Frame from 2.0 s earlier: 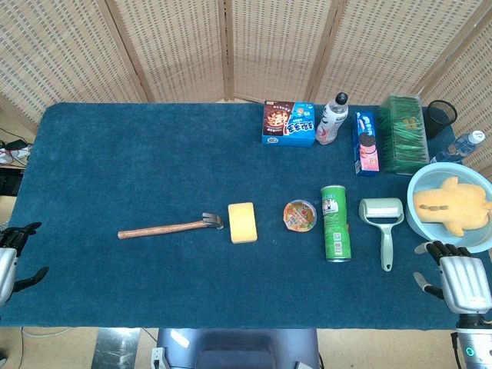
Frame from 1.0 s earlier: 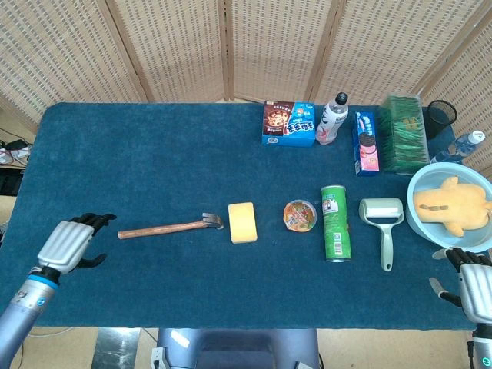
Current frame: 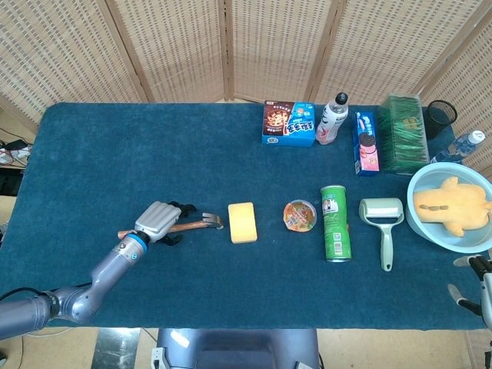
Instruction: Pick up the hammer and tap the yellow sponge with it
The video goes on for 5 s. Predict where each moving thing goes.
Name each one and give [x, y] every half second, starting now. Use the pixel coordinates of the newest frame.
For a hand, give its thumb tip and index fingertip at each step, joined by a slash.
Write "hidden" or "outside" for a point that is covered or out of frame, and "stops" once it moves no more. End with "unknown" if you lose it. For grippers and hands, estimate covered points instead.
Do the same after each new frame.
claw hammer with wooden handle: [171, 227] [171, 230] [169, 228] [161, 213] [157, 203] [161, 209] [172, 207] [179, 209] [180, 212] [185, 210] [189, 203]
left robot hand: [182, 237]/[192, 212] [187, 237]/[201, 221] [185, 234]/[196, 221] [181, 224]/[190, 213] [176, 218]/[184, 205] [178, 225]/[187, 214] [190, 222]/[198, 211] [198, 223]/[207, 213] [199, 225]/[208, 215] [203, 223]/[211, 212] [206, 215]/[214, 203]
right robot hand: [450, 285]/[454, 264] [453, 288]/[459, 267] [458, 292]/[464, 270] [458, 292]/[465, 270] [454, 291]/[460, 270] [449, 295]/[455, 272] [452, 297]/[458, 275] [455, 299]/[463, 277] [457, 300]/[465, 278] [459, 301]/[468, 280] [462, 302]/[470, 280]

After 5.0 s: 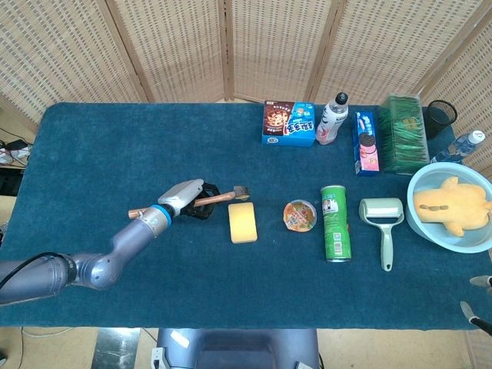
claw hammer with wooden handle: [189, 203] [185, 205] [198, 218] [204, 219] [188, 217] [143, 215] [133, 214] [153, 217] [161, 219] stops
left robot hand: [206, 215]/[214, 203] [200, 217]/[208, 201] [214, 230]/[223, 218] [219, 228]/[227, 215] [201, 226]/[209, 211] [162, 222]/[170, 208] [154, 220]/[161, 205] [174, 223]/[182, 199] [173, 227]/[182, 186] [146, 236]/[151, 184] [105, 257]/[99, 203]
right robot hand: [462, 302]/[470, 281] [459, 300]/[467, 278] [467, 304]/[477, 284] [470, 305]/[480, 284] [464, 303]/[474, 282] [451, 296]/[459, 274] [446, 293]/[452, 271] [449, 294]/[456, 273] [449, 293]/[455, 271] [437, 286]/[442, 263] [415, 277]/[417, 254]

